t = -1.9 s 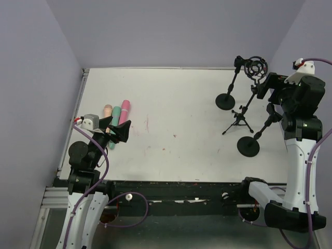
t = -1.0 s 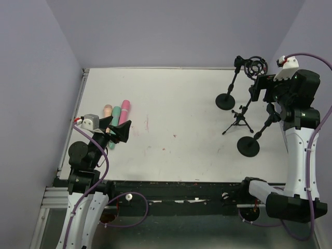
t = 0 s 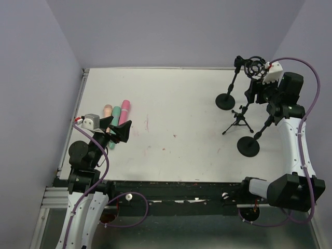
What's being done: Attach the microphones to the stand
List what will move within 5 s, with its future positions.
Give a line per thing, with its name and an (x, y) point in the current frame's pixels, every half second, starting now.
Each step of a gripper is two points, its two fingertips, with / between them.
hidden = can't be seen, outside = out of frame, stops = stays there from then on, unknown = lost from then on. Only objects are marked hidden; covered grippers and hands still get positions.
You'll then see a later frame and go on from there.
black tripod stand with ring mount: (248, 96) (248, 96) (233, 102) (195, 108) (188, 109) (182, 109) stops
robot's left gripper: (113, 116)/(130, 120) (114, 116)/(131, 120) (118, 115)/(135, 122) (133, 116)/(146, 127) (142, 120)/(153, 131) (141, 121)/(153, 131) (130, 113)/(146, 115) (103, 115)/(118, 110) (101, 122)/(110, 119) (102, 128)/(110, 125) (101, 129)/(111, 127)
robot's right gripper: (246, 92)/(260, 90) (246, 92)/(254, 90) (232, 99)/(239, 95) (186, 110)/(188, 103) (178, 108)/(180, 100) (187, 116)/(192, 99) (199, 137)/(204, 122) stops

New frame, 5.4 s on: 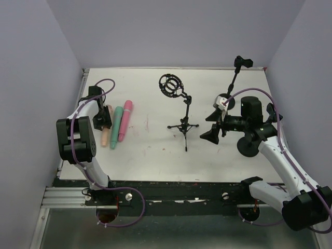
peach microphone: (106, 126) (106, 125) (107, 124) (107, 123) (135, 114) (168, 107) (201, 99) (205, 95) (207, 90) (201, 76) (185, 54)
green microphone: (116, 128) (118, 128) (121, 128) (123, 128) (123, 128) (123, 128) (123, 128) hidden hidden hidden (123, 128)
pink microphone: (125, 121) (128, 121) (130, 121) (133, 121) (137, 122) (141, 123) (145, 124) stops
robot's left gripper: (103, 129)/(109, 128) (104, 130)/(111, 128) (105, 132)/(113, 130) (105, 128)/(110, 127) (124, 118)/(129, 118) (150, 118)/(154, 123) (195, 110)/(198, 115) (202, 112)/(206, 116) (203, 111)/(207, 116) (149, 107)/(164, 119) (144, 129)/(157, 134)
robot's right gripper: (200, 136)/(206, 120) (200, 135)/(206, 119) (200, 135)/(206, 119) (201, 135)/(207, 119) (205, 135)/(210, 117) (206, 122)/(208, 103) (206, 110)/(205, 93) (204, 101)/(203, 91) (204, 98)/(203, 92) (201, 70)/(201, 62) (176, 52)/(180, 45)

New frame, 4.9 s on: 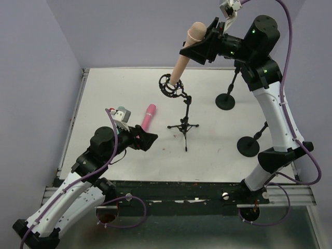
black tripod stand with ring mount: (182, 109) (182, 109) (182, 109) (182, 109) (182, 109) (182, 109) (182, 109) (182, 109) (182, 107) (164, 99) (125, 86)
peach microphone: (187, 53) (183, 56) (179, 67) (173, 82) (170, 90) (170, 90) (170, 90) (170, 90) (172, 87) (155, 78) (111, 65)
robot's left gripper: (143, 130)/(157, 135) (145, 127)/(158, 132) (146, 127)/(159, 132) (147, 127)/(159, 132) (151, 124)/(164, 134) (170, 121)/(181, 136) (180, 104)/(192, 116) (188, 107)/(191, 110) (193, 105)/(193, 105) (186, 88)/(186, 88) (132, 63)/(132, 63)
robot's right gripper: (180, 50)/(183, 43) (176, 52)/(181, 45) (173, 69)/(176, 62) (172, 91)/(176, 75) (189, 112)/(194, 93) (197, 143)/(201, 128) (198, 134)/(205, 119) stops

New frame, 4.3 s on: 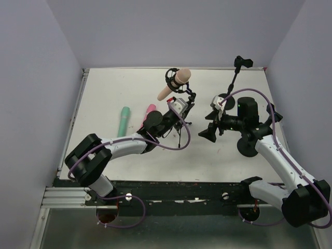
black tripod stand with ring mount: (182, 105) (143, 92) (104, 80) (93, 77) (91, 79) stops
peach microphone: (175, 84) (132, 71) (88, 58) (75, 56) (72, 62) (72, 66) stops
robot's left gripper: (193, 102)/(193, 102) (163, 71)/(163, 71) (109, 62)/(109, 62) (97, 65)/(97, 65) (97, 66)/(100, 66) (93, 69)/(104, 71) (88, 82)/(106, 83) (97, 96)/(114, 96) (123, 121)/(139, 127) stops
robot's right gripper: (198, 133)/(205, 118) (198, 133)/(205, 118) (198, 134)/(205, 118) (198, 134)/(204, 119) (198, 134)/(204, 120) (199, 133)/(205, 119) (199, 133)/(205, 118) (202, 128)/(209, 112) (230, 84)/(249, 80) (228, 87)/(245, 83) (225, 80)/(240, 76)

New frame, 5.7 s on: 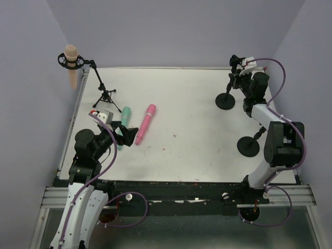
black round-base stand with clip: (229, 85) (212, 97) (194, 111) (178, 122) (178, 122) (178, 122) (178, 122) (171, 120) (174, 123) stops
robot's left gripper: (122, 122)/(138, 128) (123, 121)/(138, 128) (128, 121)/(142, 130) (142, 123)/(153, 135) (162, 122)/(175, 133) (173, 111)/(184, 121) (181, 111)/(182, 113) (177, 111)/(177, 112) (179, 113)/(180, 115) (162, 109)/(172, 121) (128, 110)/(144, 110)
robot's right gripper: (229, 74)/(231, 73) (206, 84)/(207, 83) (175, 113)/(175, 111) (188, 126)/(191, 110) (200, 123)/(203, 107) (199, 123)/(203, 107) (199, 124)/(202, 108) (199, 125)/(202, 110) stops

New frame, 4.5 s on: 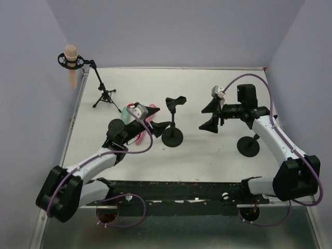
pink microphone: (145, 124) (145, 124) (145, 124) (145, 124) (145, 124) (146, 124) (147, 129) (149, 135) (147, 130) (141, 114) (164, 92)
robot's left gripper: (160, 108)/(170, 121) (127, 112)/(143, 112) (121, 125)/(134, 122) (135, 126)/(147, 125) (138, 131)/(149, 131) (139, 130)/(148, 131) (143, 135)/(148, 136) (142, 145)/(152, 145) (143, 147)/(147, 147) (137, 126)/(142, 127) (162, 105)/(167, 108)
robot's right gripper: (199, 127)/(202, 112) (199, 127)/(202, 112) (199, 127)/(202, 112) (199, 127)/(202, 112) (200, 128)/(202, 113) (200, 128)/(202, 113) (200, 130)/(202, 114) (200, 130)/(202, 115) (200, 130)/(202, 115) (201, 128)/(203, 112) (207, 113)/(207, 94)

